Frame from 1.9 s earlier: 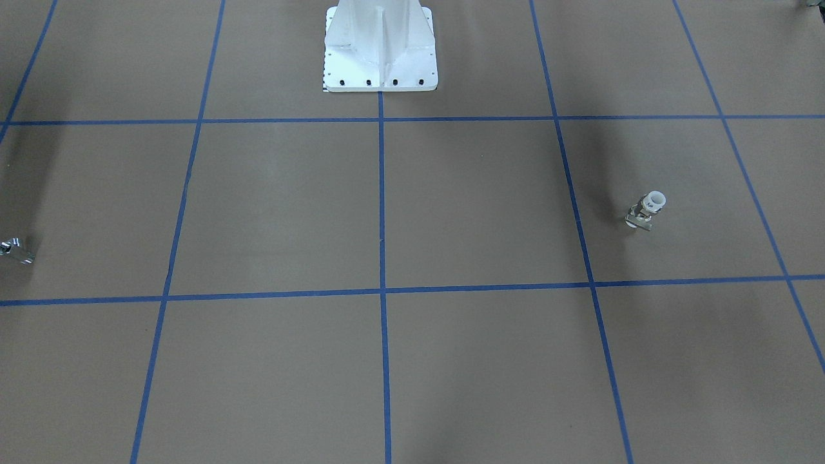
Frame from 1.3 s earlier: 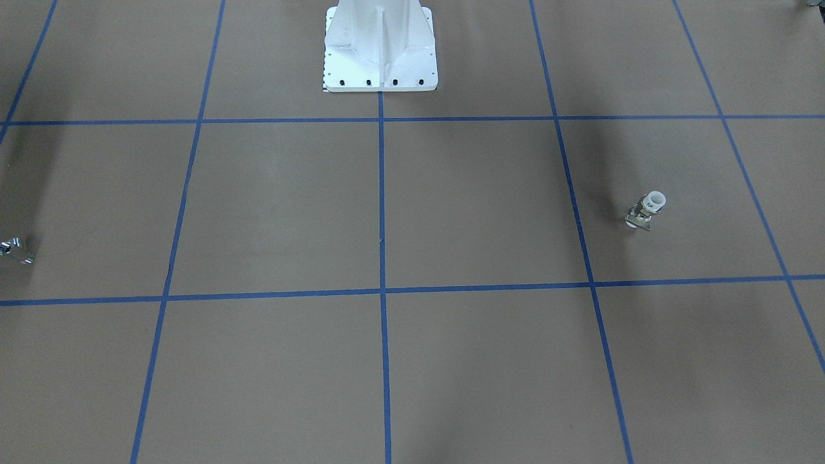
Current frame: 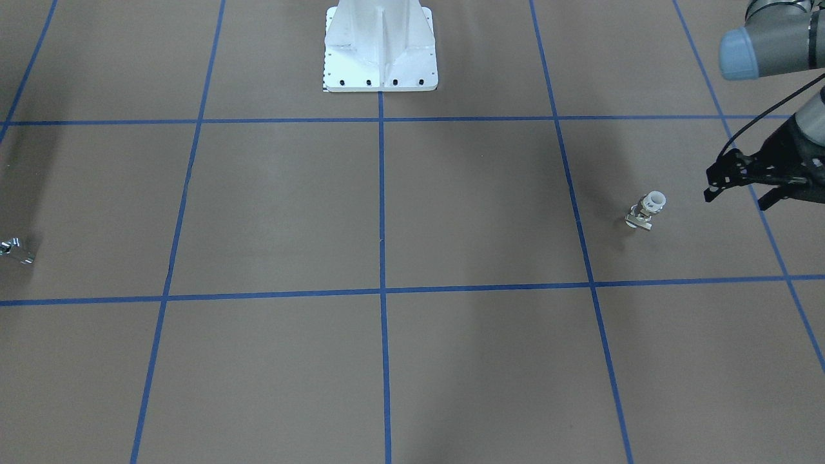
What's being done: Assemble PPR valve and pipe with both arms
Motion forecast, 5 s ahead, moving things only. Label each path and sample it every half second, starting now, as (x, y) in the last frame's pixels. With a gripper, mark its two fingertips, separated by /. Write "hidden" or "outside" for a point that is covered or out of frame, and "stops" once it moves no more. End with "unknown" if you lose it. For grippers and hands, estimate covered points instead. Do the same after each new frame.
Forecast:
robot's left gripper: (757, 207)/(707, 199) (691, 200)/(645, 197) (680, 200)/(635, 198) (677, 203)/(633, 200) (674, 204)/(629, 202) (671, 204)/(627, 201) (669, 205)/(629, 202) (667, 205)/(631, 203) (663, 206)/(632, 204) stops

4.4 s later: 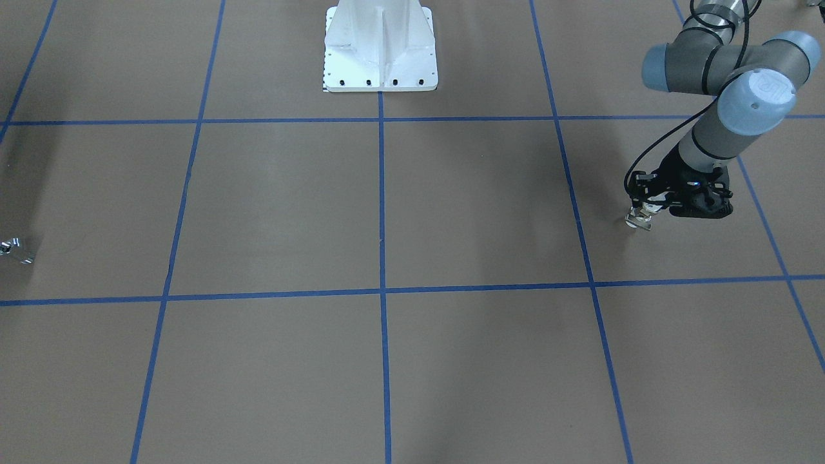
white PPR valve: (644, 211) (644, 211) (644, 211) (625, 207) (591, 199) (563, 192) hidden hidden hidden hidden hidden
robot's left gripper: (660, 207)/(634, 205) (660, 207)/(634, 206) (660, 209)/(635, 207) (655, 206)/(633, 205) (629, 193)/(607, 192) (553, 180)/(527, 182) (438, 206)/(412, 210) (403, 242)/(379, 245) (396, 240)/(373, 243) stops

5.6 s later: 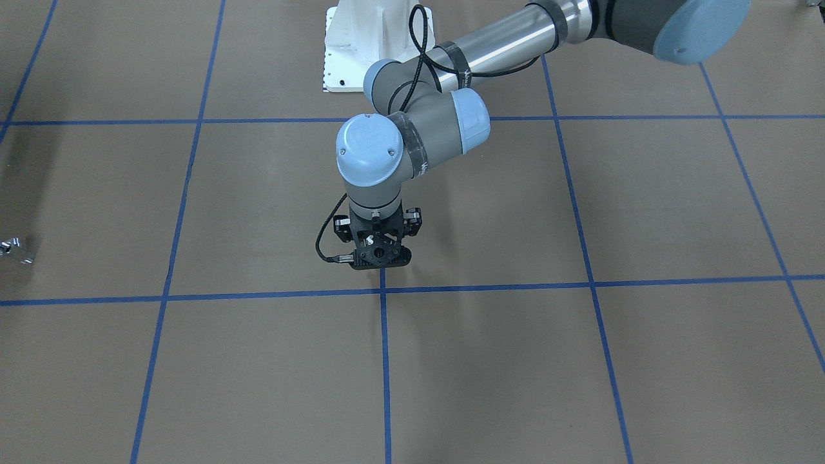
robot's left gripper: (393, 242)/(366, 244) (401, 239)/(353, 242) (424, 231)/(371, 232) (525, 200)/(471, 197) (546, 189)/(492, 184) (561, 190)/(508, 186) (582, 194)/(529, 188) stops
robot's right gripper: outside outside outside outside outside (8, 241)/outside (24, 243)/outside (32, 244)/outside stops

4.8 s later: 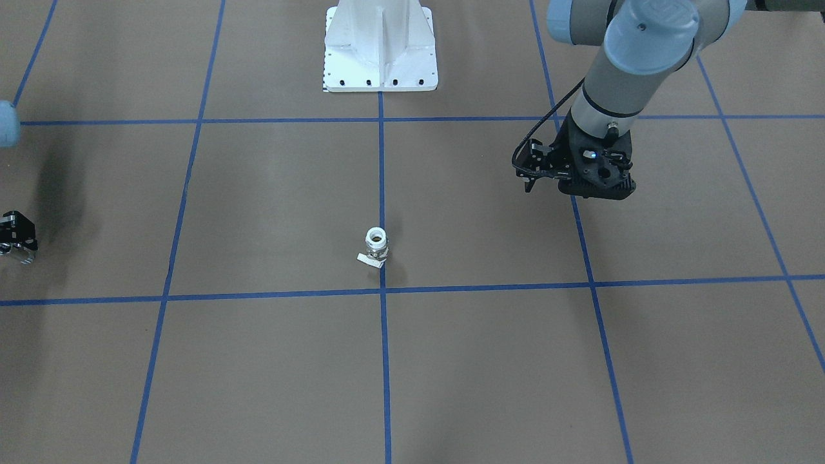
small chrome pipe fitting: (14, 250) (14, 250) (14, 250) (14, 250) (14, 250) (14, 250) hidden hidden hidden (249, 244) (357, 237)
robot's left gripper: (582, 194)/(530, 188) (583, 194)/(530, 188) (583, 195)/(530, 188) (582, 194)/(529, 188) (581, 194)/(529, 188) (581, 194)/(529, 188) (583, 194)/(530, 188) (608, 202)/(553, 194) (688, 218)/(631, 206) (704, 221)/(647, 210) (704, 232)/(648, 220)
robot's right gripper: (30, 249)/outside (30, 251)/outside (31, 253)/(2, 261) (32, 253)/(4, 261) (30, 253)/(2, 261) (25, 254)/(8, 260) (4, 257)/outside outside (109, 272)/(90, 272) (272, 239)/(254, 235) (369, 235)/(350, 230)

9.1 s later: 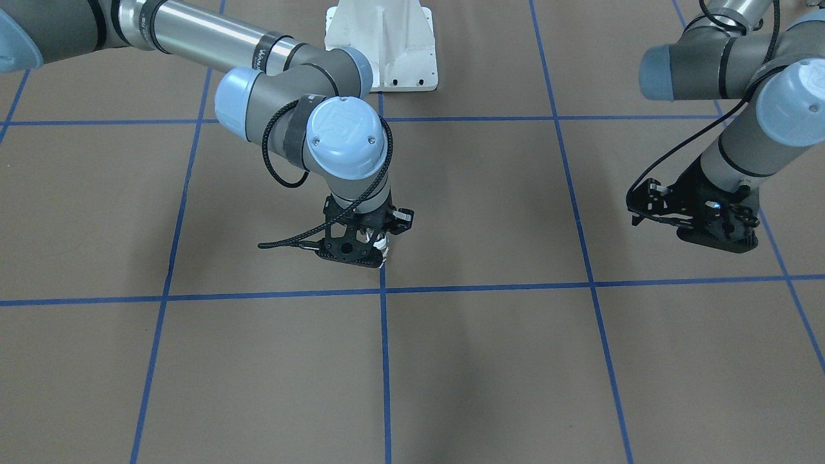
robot's right gripper: (380, 235)/(364, 232) (380, 233)/(364, 230) (382, 233)/(366, 231) (381, 234)/(365, 232) (383, 236)/(367, 234) (382, 237)/(366, 234) (381, 236)/(365, 234) (382, 237)/(366, 235) (383, 239)/(367, 237) (397, 240)/(352, 233) (397, 236)/(345, 229)

